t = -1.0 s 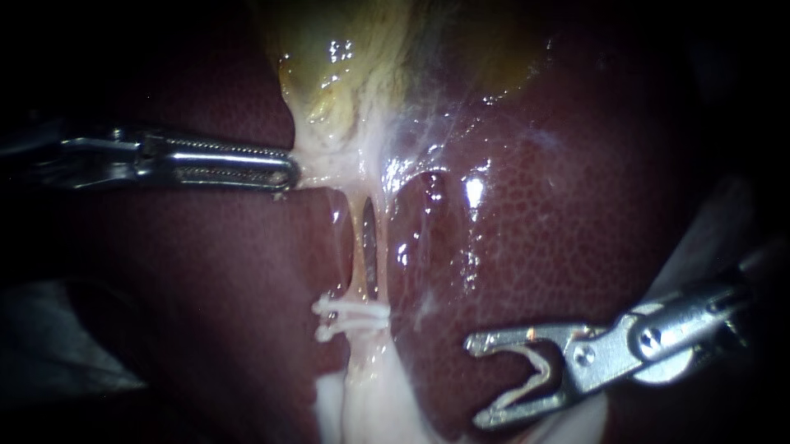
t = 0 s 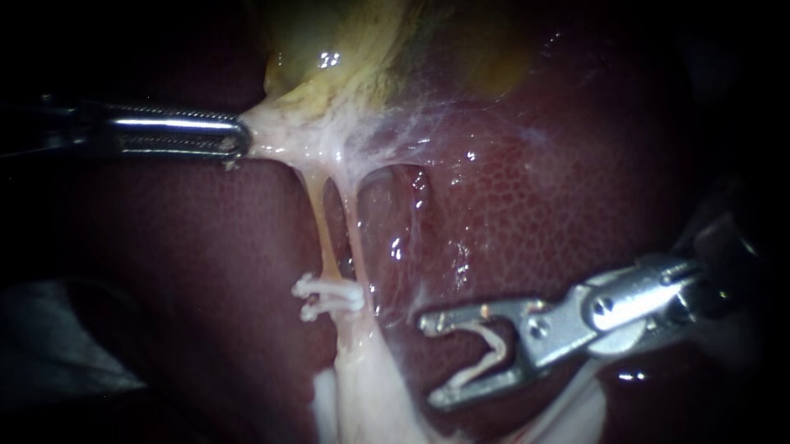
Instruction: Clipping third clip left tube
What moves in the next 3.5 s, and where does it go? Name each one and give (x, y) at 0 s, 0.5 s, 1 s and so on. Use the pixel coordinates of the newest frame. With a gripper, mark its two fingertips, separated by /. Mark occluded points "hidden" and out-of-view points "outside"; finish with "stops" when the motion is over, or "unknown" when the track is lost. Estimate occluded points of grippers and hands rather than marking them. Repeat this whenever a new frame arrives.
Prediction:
white surgical clip: (478, 353) (443, 313) (408, 273) (373, 233) (346, 237) (327, 238) (321, 231) (317, 222)
right gripper: (421, 323)/(431, 401) (389, 285)/(397, 358) (357, 247)/(363, 314) (325, 210)/(330, 271) (291, 214)/(300, 277) (270, 222)/(279, 275) (266, 226)/(272, 256) (264, 222)/(268, 238)

